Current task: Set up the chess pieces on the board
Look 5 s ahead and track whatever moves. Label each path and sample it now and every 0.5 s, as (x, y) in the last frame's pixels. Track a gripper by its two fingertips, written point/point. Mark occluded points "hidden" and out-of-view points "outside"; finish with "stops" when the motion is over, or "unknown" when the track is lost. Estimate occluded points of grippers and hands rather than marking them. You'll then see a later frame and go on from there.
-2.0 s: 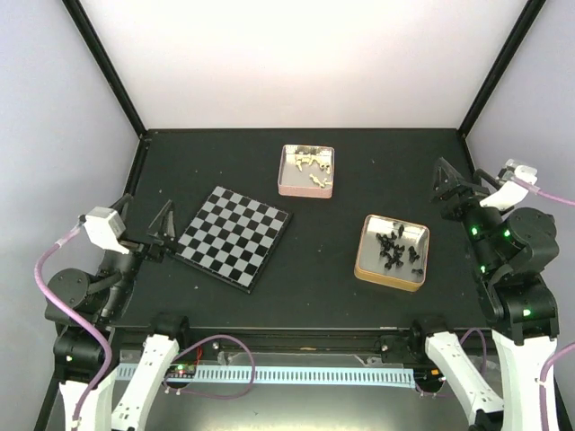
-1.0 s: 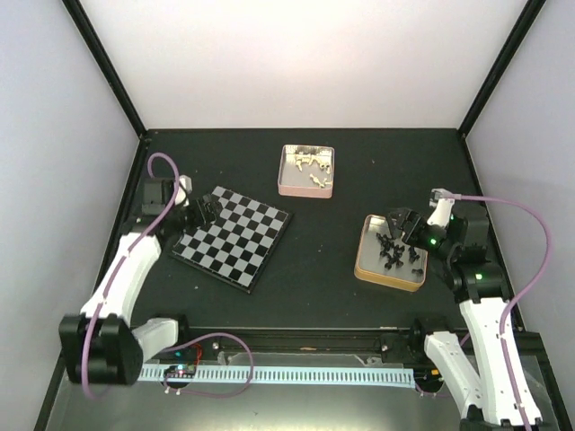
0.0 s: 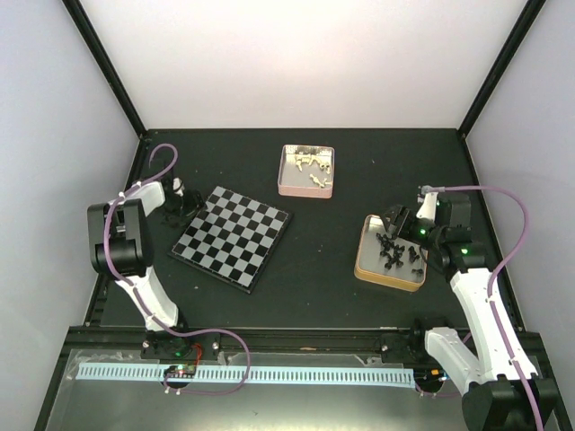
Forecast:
chessboard: (232, 238) (240, 240) (262, 249) (286, 257) (296, 260) stops
left gripper: (199, 197)/(205, 207) (202, 208)/(206, 214) (223, 223)/(226, 228) (245, 238)/(247, 244) (251, 243)/(252, 249) (248, 240)/(249, 246) (246, 242)/(247, 248) (245, 254)/(246, 259) stops
right gripper: (381, 219)/(386, 211) (381, 220)/(386, 212) (383, 224)/(388, 215) (383, 236)/(386, 228) (380, 250)/(382, 243) (378, 253)/(380, 247) (365, 258)/(367, 254) (331, 283)/(332, 278) (316, 296)/(317, 291) (313, 300)/(314, 295) (314, 301)/(315, 296)

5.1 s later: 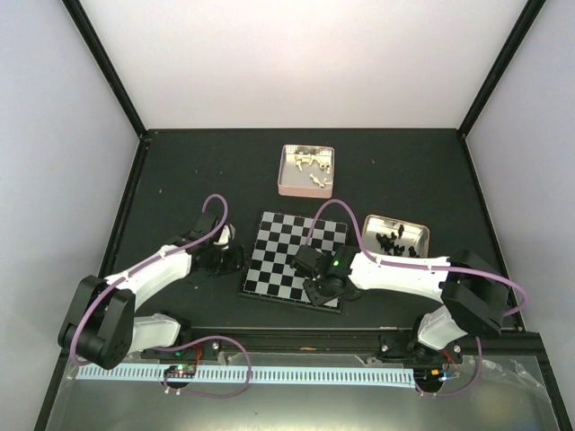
chessboard: (296, 260) (296, 260) (296, 260) (296, 260) (296, 260) (294, 259) (289, 253) (286, 242) stops
black chess knight: hidden hidden hidden hidden hidden (318, 295) (315, 288) (312, 275) stops
left gripper: (248, 258)/(248, 263) (248, 258)/(248, 263) (248, 258)/(248, 263) (249, 258)/(249, 263) (249, 258)/(249, 263) (250, 258)/(250, 263) (251, 258)/(251, 263) (251, 246)/(251, 251) (243, 229)/(243, 238) (229, 216)/(227, 228) (223, 215)/(222, 226)
right gripper: (314, 301)/(315, 296) (315, 302)/(316, 297) (315, 303)/(317, 295) (320, 296)/(322, 289) (327, 287)/(328, 281) (330, 278)/(331, 272) (327, 268)/(328, 262) (323, 253)/(324, 246) (346, 233)/(346, 226) (379, 251)/(382, 244) (382, 265)/(384, 259)

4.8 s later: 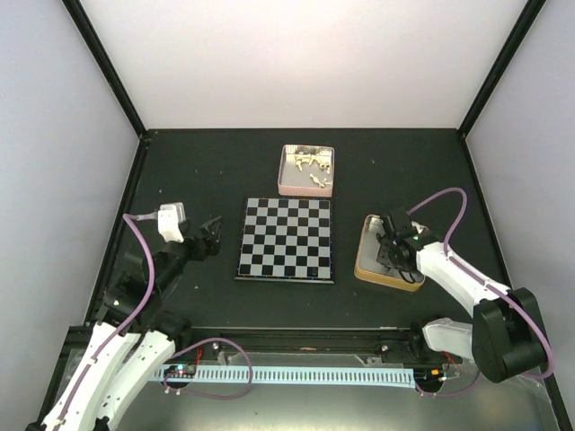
black chess bishop: (388, 264) hidden hidden hidden hidden hidden hidden hidden (300, 270) stops
left gripper: (221, 216)/(219, 227) (227, 211)/(226, 222) (232, 203)/(231, 214) (233, 199)/(231, 210) (231, 198)/(229, 209) (228, 198)/(227, 208) (221, 195)/(222, 205) (222, 195)/(222, 205) (226, 186)/(226, 195) (229, 182)/(229, 189) (231, 184)/(232, 189)
right gripper: (382, 264)/(385, 257) (378, 260)/(380, 255) (368, 245)/(369, 241) (348, 247)/(349, 242) (321, 260)/(322, 256) (295, 273)/(296, 269) (293, 275)/(294, 271) (293, 276)/(295, 269) (300, 254)/(301, 246) (369, 244)/(372, 237) (385, 246)/(387, 239)

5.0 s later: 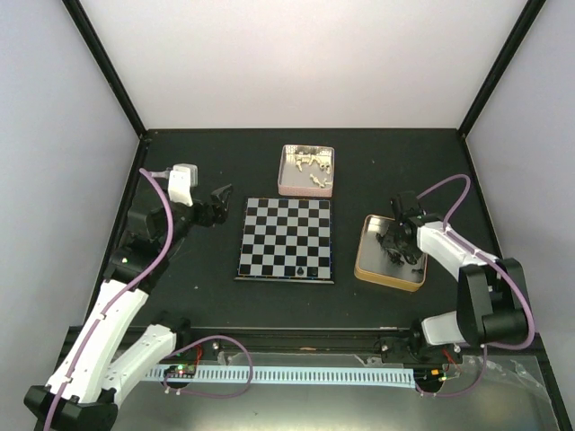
left gripper: (231, 184)/(232, 189) (230, 184)/(231, 189) (229, 184)/(230, 189) (225, 182)/(226, 188) (200, 180)/(202, 187) (185, 180)/(188, 186) (184, 180)/(187, 186) (184, 180)/(187, 186) (189, 180)/(191, 187) (199, 181)/(201, 188) (202, 182)/(203, 189)
right gripper: (385, 246)/(388, 239) (385, 245)/(386, 241) (382, 236)/(384, 232) (304, 239)/(305, 234) (262, 255)/(263, 251) (244, 263)/(244, 259) (242, 264)/(243, 259) (242, 265)/(243, 259) (245, 257)/(246, 250) (305, 233)/(305, 225) (349, 231)/(350, 224)

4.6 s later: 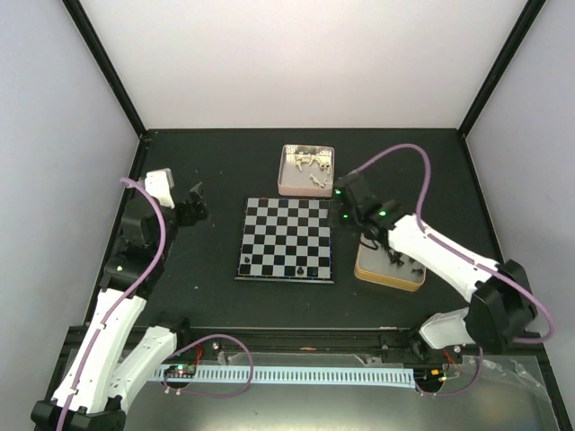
right gripper: (332, 225)/(332, 218) (355, 234)/(356, 227) (379, 242)/(380, 235) (394, 245)/(395, 239) (383, 238)/(384, 234) (336, 239)/(336, 235) (276, 256)/(277, 251) (255, 266)/(256, 262) (255, 268)/(256, 264) (251, 267)/(252, 262) (251, 266)/(252, 261)

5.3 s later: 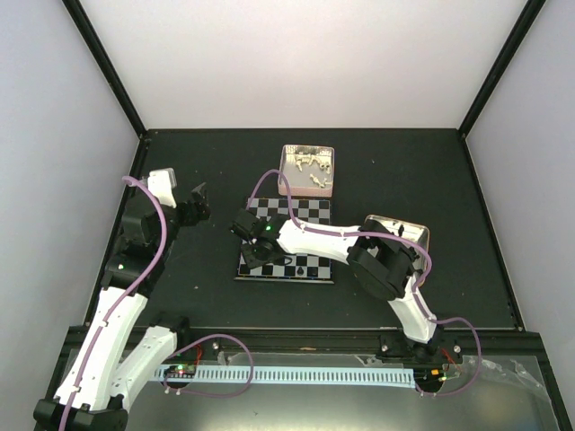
right gripper: (251, 266)/(252, 261) (251, 267)/(252, 260) (269, 257)/(270, 250) (346, 246)/(348, 239) (379, 243)/(381, 235) (378, 244)/(381, 237) (379, 243)/(381, 237) (377, 232)/(379, 226) (376, 231)/(378, 225) (376, 236)/(378, 229) (375, 240)/(377, 233)

